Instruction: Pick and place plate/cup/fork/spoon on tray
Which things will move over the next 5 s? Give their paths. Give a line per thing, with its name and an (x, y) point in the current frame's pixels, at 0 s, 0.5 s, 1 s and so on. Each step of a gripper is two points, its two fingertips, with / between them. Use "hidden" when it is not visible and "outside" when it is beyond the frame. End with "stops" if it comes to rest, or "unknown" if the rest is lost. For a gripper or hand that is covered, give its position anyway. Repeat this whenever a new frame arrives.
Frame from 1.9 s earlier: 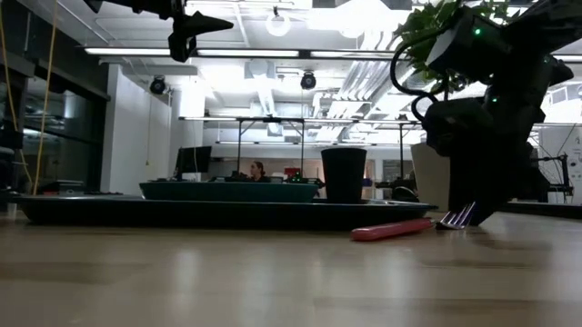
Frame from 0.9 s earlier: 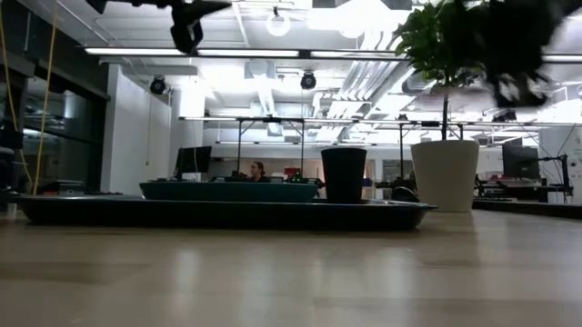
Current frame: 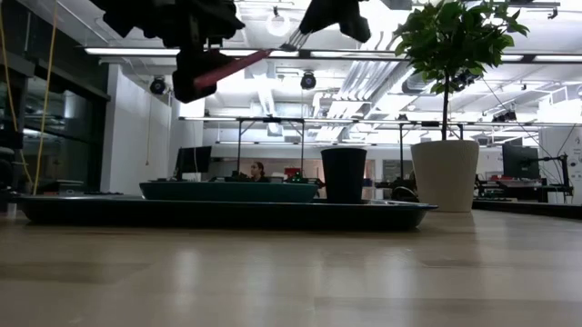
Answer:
fork with red handle: (251, 60) (244, 47) (236, 71) (183, 108) (140, 154) (143, 175) (156, 180) (138, 192) hidden hidden hidden
teal plate: (228, 193) (228, 193) (228, 193) (228, 193) (228, 193) (230, 193) (238, 193) (241, 193) stops
robot's left gripper: (242, 63)/(243, 29) (236, 79)/(238, 49) (233, 72)/(233, 71) (186, 92)/(186, 92) (119, 174)/(119, 174) (132, 188)/(132, 188) (148, 192)/(148, 192) (136, 201)/(136, 201) (139, 208)/(139, 208) (133, 213)/(143, 206) (135, 210)/(147, 201)
robot's right gripper: (304, 32)/(304, 32) (297, 24)/(297, 24) (298, 28)/(298, 28) (339, 32)/(347, 44) (340, 36)/(350, 48) stops

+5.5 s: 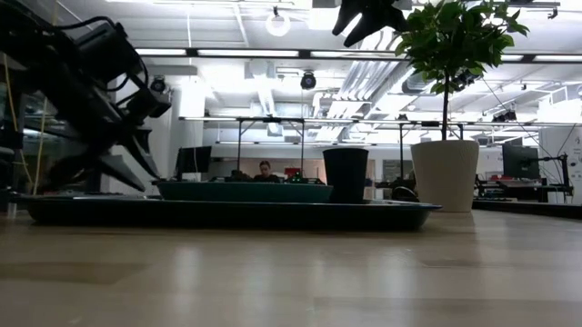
robot's left gripper: (147, 189)/(158, 179) (173, 152)/(174, 151) (179, 185)/(179, 185) (180, 192)/(180, 192) (170, 196)/(170, 196) (164, 188)/(164, 188) (192, 160)/(192, 160) (212, 143)/(212, 143) (205, 194)/(211, 195) (204, 206)/(211, 209) (208, 202)/(208, 202)
robot's right gripper: (335, 37)/(345, 47) (332, 34)/(342, 45) (332, 34)/(342, 45) (332, 34)/(342, 45) (332, 34)/(342, 45) (331, 34)/(342, 45) (330, 32)/(340, 44) stops

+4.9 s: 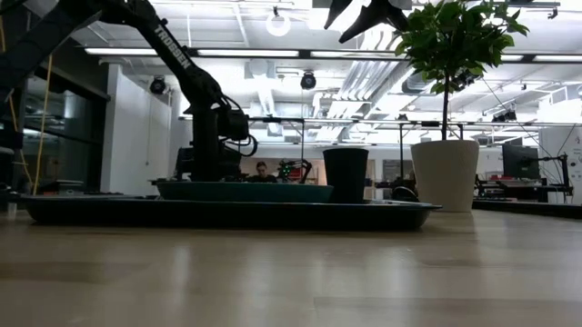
robot's left gripper: (206, 206)/(207, 206) (222, 160)/(222, 160) (222, 133)/(222, 133) (174, 175)/(181, 174) (156, 181)/(170, 184) (151, 180)/(166, 181) (149, 189)/(163, 187) (145, 194)/(159, 193) (150, 195)/(163, 193) (154, 197)/(157, 196) (160, 184)/(160, 184)

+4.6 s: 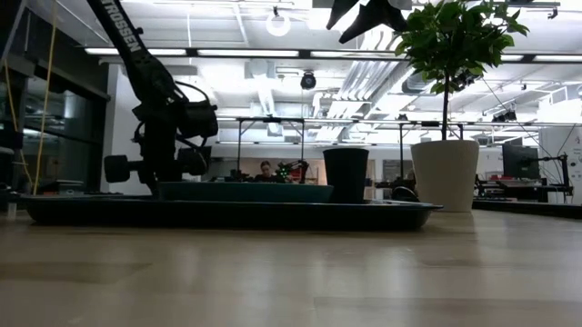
robot's left gripper: (156, 197)/(156, 196) (160, 180)/(160, 180) (155, 188)/(162, 188) (144, 195)/(163, 193) (147, 193)/(164, 189) (151, 203)/(167, 202) (151, 200)/(152, 200) (170, 183)/(170, 183) (210, 160)/(210, 160) (226, 90)/(226, 90) (241, 17)/(241, 17)
robot's right gripper: (328, 31)/(340, 43) (328, 31)/(340, 43) (325, 29)/(337, 41) (326, 29)/(337, 41) (326, 31)/(339, 43) (325, 28)/(337, 41) (327, 27)/(338, 41) (328, 28)/(338, 41) (327, 29)/(337, 42) (337, 29)/(344, 41) (333, 8)/(336, 25)

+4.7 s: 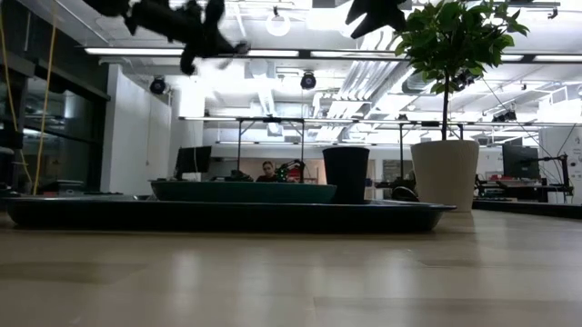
spoon with blue handle: (233, 55) (220, 43) (207, 30) (200, 25) (216, 45) (229, 36) (239, 38) (249, 41) (263, 43) (267, 35) (185, 8)
robot's left gripper: (237, 52)/(237, 52) (235, 35)/(235, 35) (226, 22)/(226, 22) (212, 22)/(212, 22) (237, 42)/(237, 42) (248, 29)/(248, 29) (252, 32)/(252, 32) (260, 42)/(260, 42) (250, 48)/(253, 40) (192, 9)/outside (196, 18)/outside
robot's right gripper: (345, 26)/(351, 38) outside/(308, 12) (236, 1)/(242, 22) outside (272, 17)/(277, 40) (259, 24)/(266, 45) (260, 25)/(265, 40) (262, 40)/(262, 41) (274, 46)/(274, 46) (283, 30)/(283, 30) (214, 3)/(214, 3)

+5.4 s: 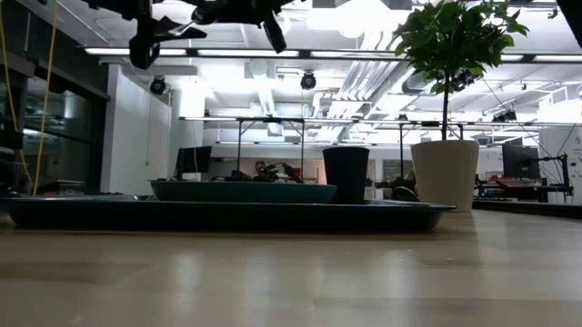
spoon with blue handle: (182, 29) (185, 30) (155, 56) (120, 149) (146, 175) (161, 190) hidden hidden hidden hidden hidden
teal plate: (244, 193) (244, 193) (244, 193) (244, 193) (249, 193) (254, 193) (255, 193) (257, 193) (256, 193) stops
robot's left gripper: (207, 32)/(210, 7) (210, 24)/(210, 23) (176, 52)/(176, 52) (144, 142)/(144, 142) (158, 173)/(158, 173) (173, 184)/(173, 184) (165, 204)/(165, 204) (170, 207)/(170, 207) (165, 209)/(174, 204) (170, 186)/(183, 178) (194, 111)/(201, 96)
robot's right gripper: (206, 17)/(206, 17) (209, 20)/(209, 20) (244, 46)/(253, 58) (327, 82)/(338, 93) (335, 76)/(348, 94) (333, 74)/(346, 93) (331, 72)/(345, 92) (330, 71)/(344, 91) (330, 71)/(344, 91) (330, 71)/(344, 91) (316, 55)/(328, 76)

